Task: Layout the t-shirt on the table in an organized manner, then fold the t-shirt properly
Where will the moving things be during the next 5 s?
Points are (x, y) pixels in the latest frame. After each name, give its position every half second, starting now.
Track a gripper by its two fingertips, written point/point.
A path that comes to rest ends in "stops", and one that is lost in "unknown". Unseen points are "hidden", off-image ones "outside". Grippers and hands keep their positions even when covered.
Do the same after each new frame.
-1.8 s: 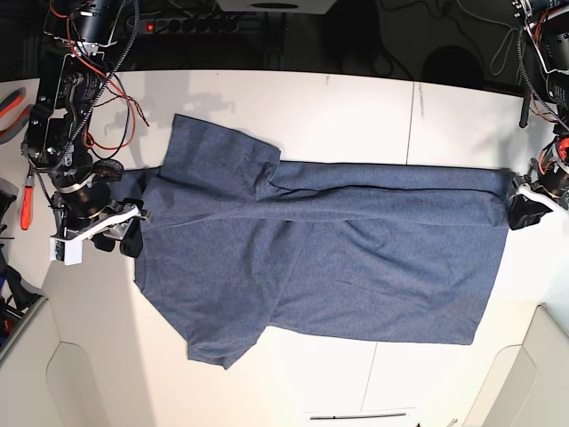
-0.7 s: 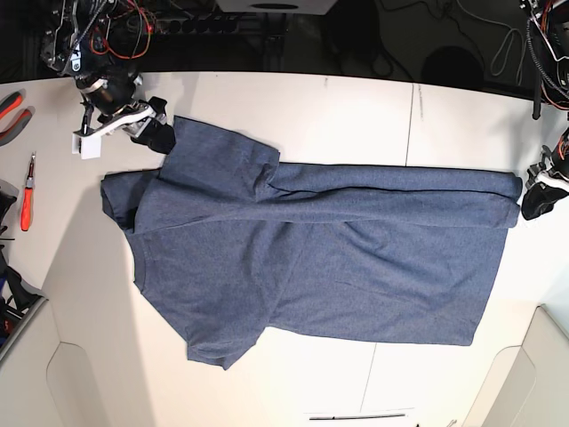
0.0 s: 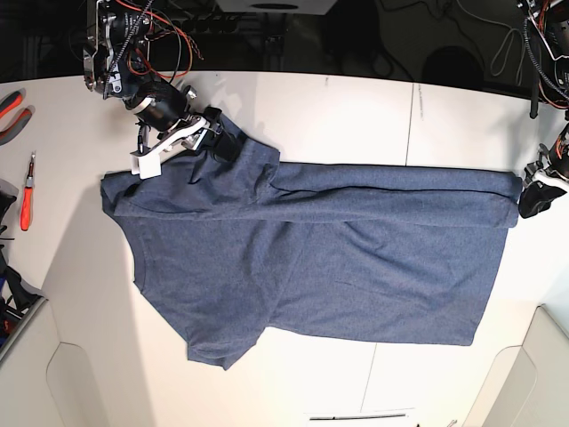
blue t-shirt: (304, 247) (304, 248) (306, 251) (308, 254) (308, 254) (308, 254) (308, 254) (313, 225) (315, 212) stops
robot's left gripper: (537, 210)/(525, 215) (536, 208)/(523, 213) (536, 209)/(523, 213) (536, 209)/(523, 213) (531, 214)/(530, 214) (479, 229)/(477, 229) (471, 203)/(470, 203) (497, 159)/(496, 159) (497, 134)/(496, 133) (492, 133)/(491, 133) (491, 128)/(490, 127)
robot's right gripper: (231, 142)/(215, 137) (226, 151)/(225, 151) (222, 256)/(221, 256) (254, 292)/(230, 297) (196, 311)/(196, 311) (155, 242)/(155, 242) (138, 206)/(138, 206) (128, 159)/(128, 159) (126, 140)/(125, 140) (127, 172)/(126, 172) (131, 148)/(131, 148)

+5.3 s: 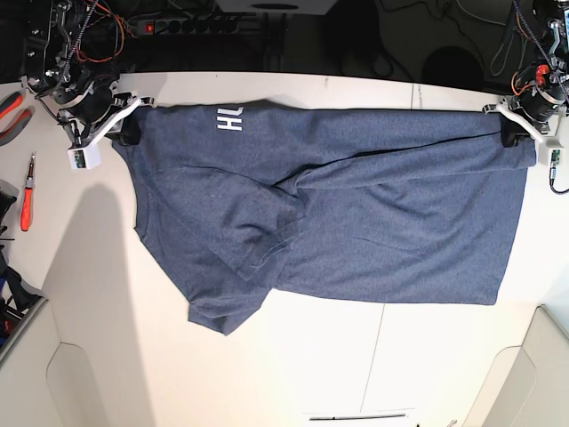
blue t-shirt: (316, 208) (314, 198) (312, 188) (311, 187) (311, 186) (311, 185) stops
robot's left gripper: (491, 126)/(490, 126) (509, 116)/(508, 116) (507, 128)/(504, 128) (545, 178)/(538, 178) (545, 184)/(539, 184) (479, 224)/(472, 222) (462, 225)/(451, 223) (463, 225)/(450, 223) (463, 229)/(450, 227) stops
robot's right gripper: (134, 126)/(133, 126) (114, 122)/(113, 122) (119, 126)/(113, 126) (118, 178)/(107, 181) (119, 256)/(107, 257) (207, 300)/(183, 304) (224, 318)/(199, 321) (185, 305)/(159, 307) (197, 296)/(194, 296) (215, 307)/(214, 307) (253, 232)/(252, 232)

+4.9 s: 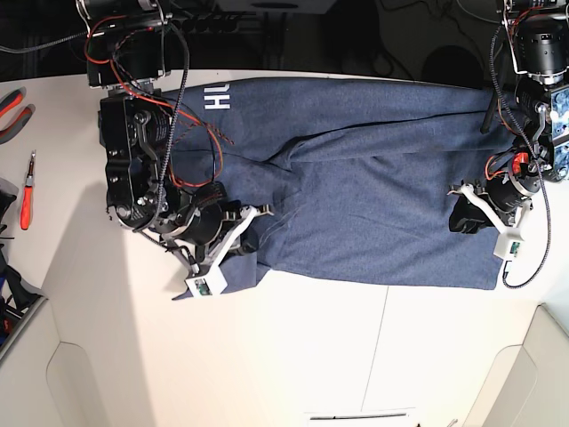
robot's right gripper: (246, 253)/(245, 253) (274, 181)/(274, 181) (281, 262)/(264, 268) (232, 231)/(232, 231) (206, 232)/(206, 232) (176, 232)/(176, 232) (177, 230)/(177, 230) (164, 314)/(164, 314) (193, 261)/(193, 261) (178, 220)/(178, 220) (171, 245)/(170, 245)

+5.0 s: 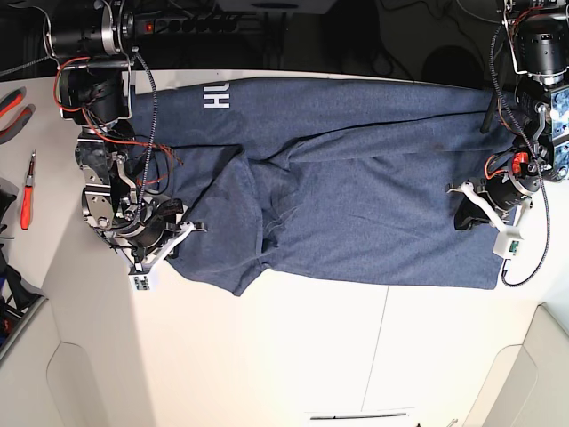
robot's left gripper: (458, 226)/(457, 226) (458, 226)/(457, 226) (458, 225)/(457, 225) (458, 225)/(457, 225) (457, 225)/(457, 225) (457, 223)/(457, 223) (417, 247)/(416, 247) (331, 204)/(330, 204) (333, 198)/(332, 198) stops
robot's right gripper: (171, 245)/(170, 245) (137, 335)/(136, 335) (188, 258)/(187, 258) (184, 225)/(183, 225) (143, 282)/(143, 282) (178, 297)/(177, 297) (169, 239)/(169, 239) (180, 248)/(180, 248) (160, 288)/(160, 288) (189, 274)/(189, 274) (189, 247)/(189, 247)

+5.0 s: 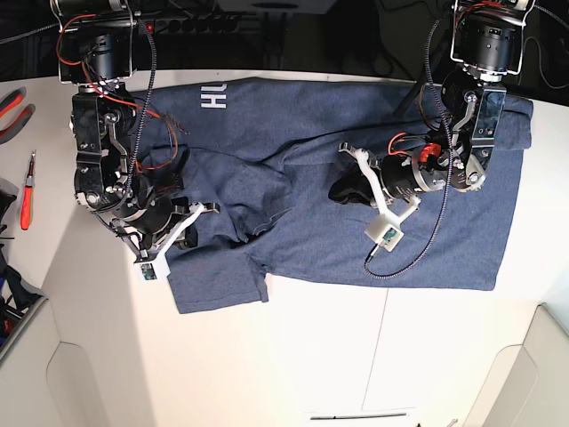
robot's right gripper: (189, 247)/(189, 247) (179, 246)/(179, 246) (154, 335)/(154, 335) (168, 281)/(168, 281) (168, 240)/(168, 240) (150, 284)/(150, 284) (163, 276)/(163, 276) (164, 263)/(164, 263) (166, 236)/(166, 236) (138, 295)/(138, 295) (129, 295)/(128, 295)

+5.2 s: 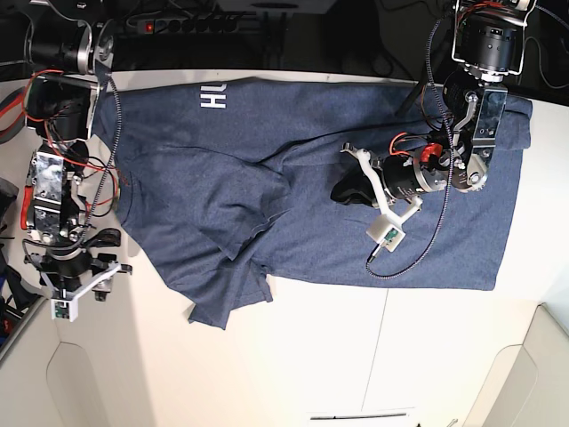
robot's left gripper: (337, 198)/(337, 198) (336, 202)/(336, 202) (338, 200)/(336, 199) (503, 302)/(486, 303) (527, 260)/(515, 267) (518, 255)/(506, 262) (493, 269)/(480, 276) (528, 253)/(515, 260) (503, 256)/(491, 265) (497, 268)/(485, 276) (488, 270)/(488, 271)
robot's right gripper: (102, 299)/(77, 296) (146, 250)/(128, 245) (185, 248)/(177, 248) (176, 251)/(175, 251) (175, 251)/(174, 251) (166, 251)/(165, 251) stops

